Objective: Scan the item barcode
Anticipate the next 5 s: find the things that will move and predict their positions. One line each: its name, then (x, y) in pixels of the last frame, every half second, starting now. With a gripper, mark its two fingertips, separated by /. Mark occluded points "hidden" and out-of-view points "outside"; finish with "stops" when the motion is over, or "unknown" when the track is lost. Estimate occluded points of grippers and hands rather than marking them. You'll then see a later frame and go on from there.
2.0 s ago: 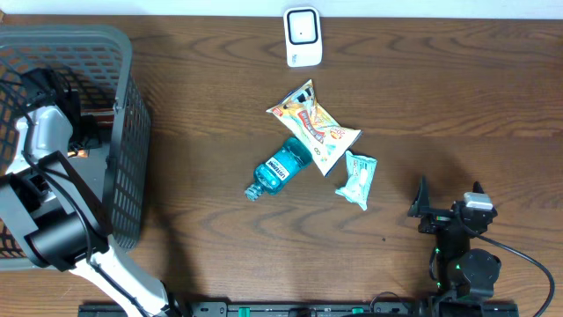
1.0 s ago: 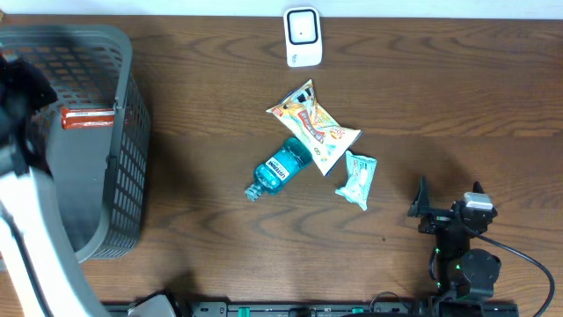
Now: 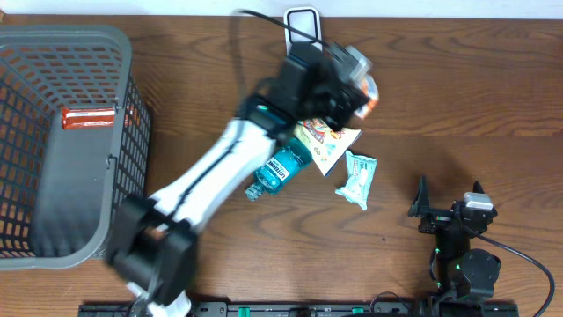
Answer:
small orange box: (364, 95) (389, 151) (390, 157) (391, 162) stops
long red snack bar: (99, 117) (99, 117) (99, 117) (99, 117) (99, 117) (99, 117) hidden hidden (95, 135) (91, 136) (67, 110)
robot's left gripper: (368, 98)/(369, 99) (388, 144)/(397, 155) (368, 109)/(390, 129) (170, 31)/(218, 32) (29, 112)/(70, 75) (57, 129)/(89, 97) (72, 130)/(101, 100) (82, 139)/(110, 112) (90, 152)/(98, 144) (88, 154)/(89, 152) (42, 113)/(43, 111)

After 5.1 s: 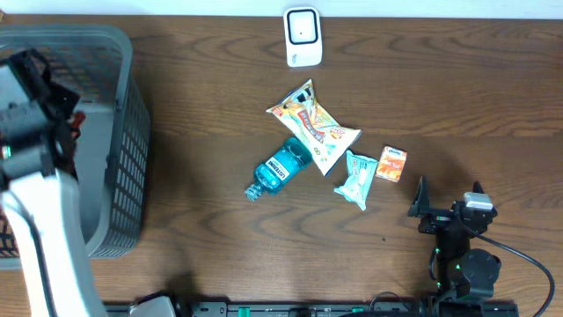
long red snack bar: (62, 104) (173, 79) (306, 131) (332, 164) (332, 180) stops
robot's left gripper: (39, 100)/(41, 98) (198, 82)/(200, 81) (310, 143)/(312, 143) (320, 156)/(352, 165) (264, 58)/(317, 69) (121, 21)/(188, 31) (130, 52)/(195, 67) (117, 95)/(190, 115) (53, 158)/(140, 165) (19, 177)/(103, 167) outside/(84, 169)

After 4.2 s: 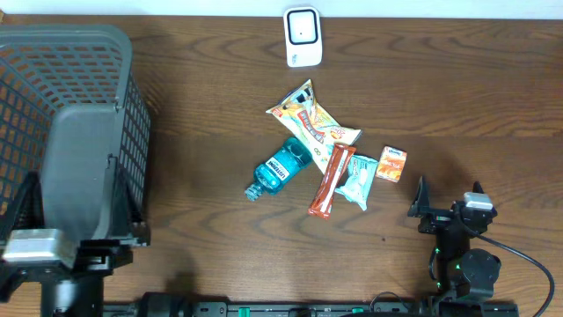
robot's left gripper: (41, 168)/(128, 168) (2, 177)/(91, 167) (3, 177)/(84, 168) (20, 185)/(92, 175) (0, 291)/(82, 301) outside outside/(73, 253) (66, 192)/(138, 193) (108, 170)/(165, 171) (161, 165)/(210, 181) (160, 171)/(206, 179)
robot's right gripper: (423, 177)/(472, 182) (423, 177)/(472, 182) (423, 177)/(472, 182) (423, 177)/(472, 182) (423, 177)/(472, 182) (423, 177)/(472, 182) (422, 174)/(461, 184) (367, 206)/(391, 190) (359, 221)/(377, 198) (363, 220)/(385, 198) (372, 202)/(403, 196)

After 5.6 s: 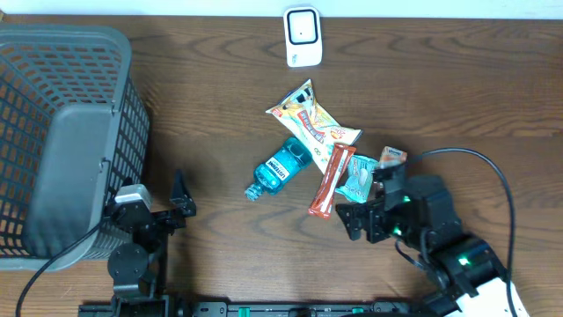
long red snack bar: (332, 180) (332, 180) (332, 180) (332, 180) (332, 180) (332, 180) (330, 180) (327, 180) (320, 185) (280, 203) (280, 203)
light teal wipes packet: (357, 179) (357, 179) (357, 179) (357, 179) (357, 179) (357, 179) (360, 178) (364, 176) hidden (323, 191) (312, 195)
robot's left gripper: (131, 177)/(177, 170) (157, 164)/(205, 174) (172, 178)/(216, 188) (178, 189)/(219, 198) (180, 196)/(220, 204) stops
robot's right gripper: (337, 207)/(374, 196) (331, 208)/(370, 196) (318, 211)/(352, 201) (330, 209)/(369, 205) (347, 199)/(392, 188) (350, 210)/(386, 193) (341, 191)/(372, 177) (352, 181)/(372, 173) (345, 187)/(345, 187) (318, 194)/(318, 193) (293, 196)/(293, 196)

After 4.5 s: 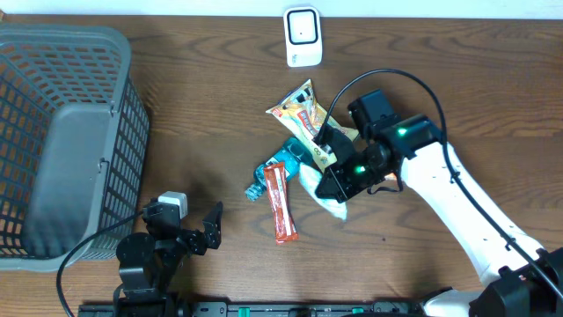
light teal wipes packet: (323, 191) (312, 195) (302, 200) (300, 202) (310, 200) (316, 180) (323, 149) (329, 107) (323, 64) hidden hidden
robot's left gripper: (180, 197)/(220, 205) (180, 197)/(220, 205) (180, 197)/(220, 205) (180, 197)/(220, 205) (162, 176)/(208, 184) (166, 180)/(210, 187) stops
robot's right gripper: (318, 194)/(318, 193) (293, 196)/(293, 196) (293, 199)/(293, 199) (295, 204)/(295, 204) (305, 199)/(305, 199) (310, 179)/(310, 179) (313, 157)/(313, 157) (332, 96)/(332, 96) (318, 67)/(318, 67) (295, 19)/(295, 19) (291, 15)/(291, 15)

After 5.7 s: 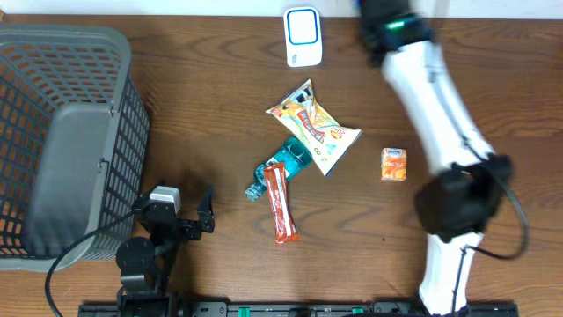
small orange box: (393, 164) (393, 164) (393, 164) (393, 164) (393, 164) (393, 164) (393, 164) (393, 164) (392, 163) (389, 158) (385, 153)
robot's right gripper: (406, 9)/(406, 9) (548, 82)/(548, 82) outside outside (459, 38)/(508, 56) (389, 99)/(432, 113) (394, 144)/(401, 146) (391, 159)/(391, 159) (395, 159)/(395, 159) (360, 156)/(362, 156) (375, 151)/(376, 151)

